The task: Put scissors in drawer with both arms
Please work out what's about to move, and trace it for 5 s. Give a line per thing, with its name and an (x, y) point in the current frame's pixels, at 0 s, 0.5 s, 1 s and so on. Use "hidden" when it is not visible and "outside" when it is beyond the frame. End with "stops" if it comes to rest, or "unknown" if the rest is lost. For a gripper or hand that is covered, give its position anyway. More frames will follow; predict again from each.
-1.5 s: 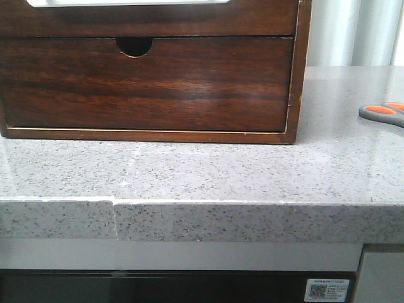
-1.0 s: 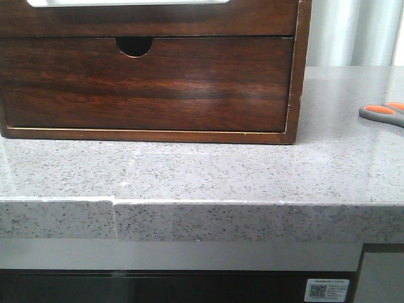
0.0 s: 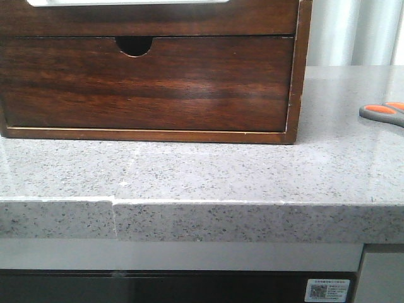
wooden drawer with white handle: (148, 18) (148, 18) (148, 18) (148, 18) (148, 18) (148, 18) (153, 21) (159, 23) stops

